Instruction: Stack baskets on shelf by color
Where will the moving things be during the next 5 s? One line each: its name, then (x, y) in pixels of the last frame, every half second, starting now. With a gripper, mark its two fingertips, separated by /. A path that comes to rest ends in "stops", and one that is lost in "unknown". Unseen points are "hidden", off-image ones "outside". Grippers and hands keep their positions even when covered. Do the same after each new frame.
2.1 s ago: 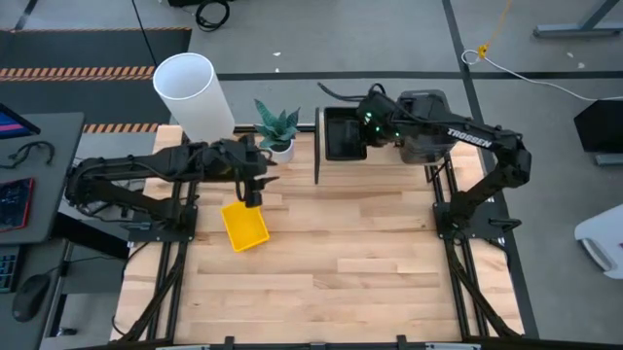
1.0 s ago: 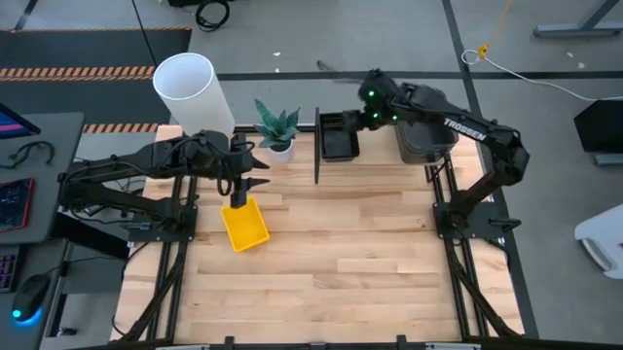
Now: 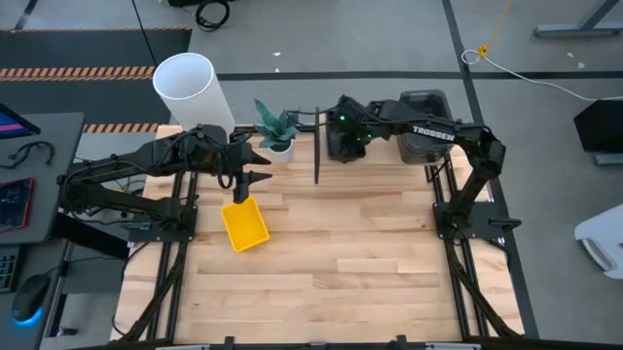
small black basket: (346, 136) (381, 142) (385, 137) stops
yellow basket: (244, 224) (244, 224) (244, 224) (244, 224) (244, 224) (247, 226) (250, 229) (253, 231) (303, 184) (336, 144) (340, 137)
robot's left gripper: (271, 163)/(273, 175) (271, 163)/(272, 175) (272, 162)/(273, 174) (272, 163)/(273, 175) (248, 200)/(248, 209) (238, 199)/(242, 207) (237, 203)/(239, 211) (250, 212)/(250, 213) (299, 164)/(299, 165) (333, 116)/(334, 117) (334, 118)/(335, 119)
robot's right gripper: (343, 143)/(347, 139) (381, 149)/(382, 148) (392, 133)/(393, 133) (394, 127)/(395, 126) (362, 113)/(362, 113) (336, 127)/(336, 127) (333, 127)/(333, 127) (333, 127)/(333, 126) (348, 125)/(348, 125) (367, 114)/(368, 114) (367, 115)/(367, 115)

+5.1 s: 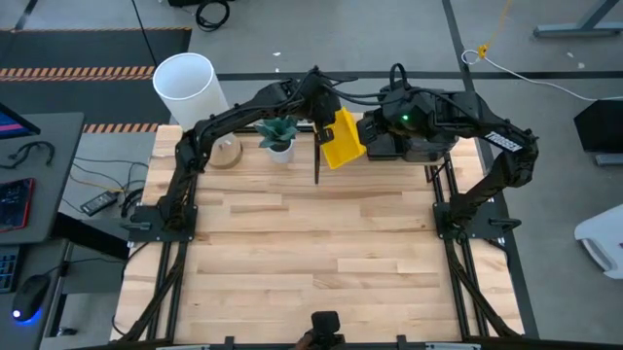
robot's left gripper: (334, 116)/(335, 119) (334, 115)/(338, 127) (346, 143)/(347, 150) (340, 128)/(342, 135) (339, 119)/(341, 124) (340, 109)/(340, 111) (326, 115)/(326, 116) (317, 136)/(317, 136) (310, 144)/(310, 145) (293, 125)/(293, 125) (259, 117)/(259, 118)
robot's right gripper: (367, 114)/(367, 114) (366, 110)/(366, 110) (367, 105)/(367, 105) (364, 106)/(364, 105) (363, 106)/(363, 106) (375, 113)/(375, 113) (364, 148)/(364, 148) (385, 155)/(385, 155) (398, 162)/(398, 162) (395, 168)/(395, 168) (391, 172)/(391, 171)

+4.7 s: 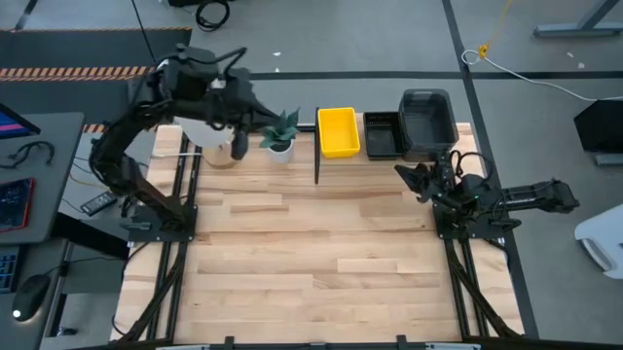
robot's left gripper: (283, 121)/(283, 122) (244, 121)/(244, 121) (242, 116)/(242, 118) (232, 102)/(232, 103) (231, 127)/(231, 128) (227, 129)/(227, 131) (234, 164)/(234, 166) (229, 180)/(229, 182) (233, 195)/(232, 197) (242, 199)/(242, 201) (242, 198)/(241, 200)
robot's right gripper: (395, 166)/(395, 165) (388, 178)/(388, 177) stops

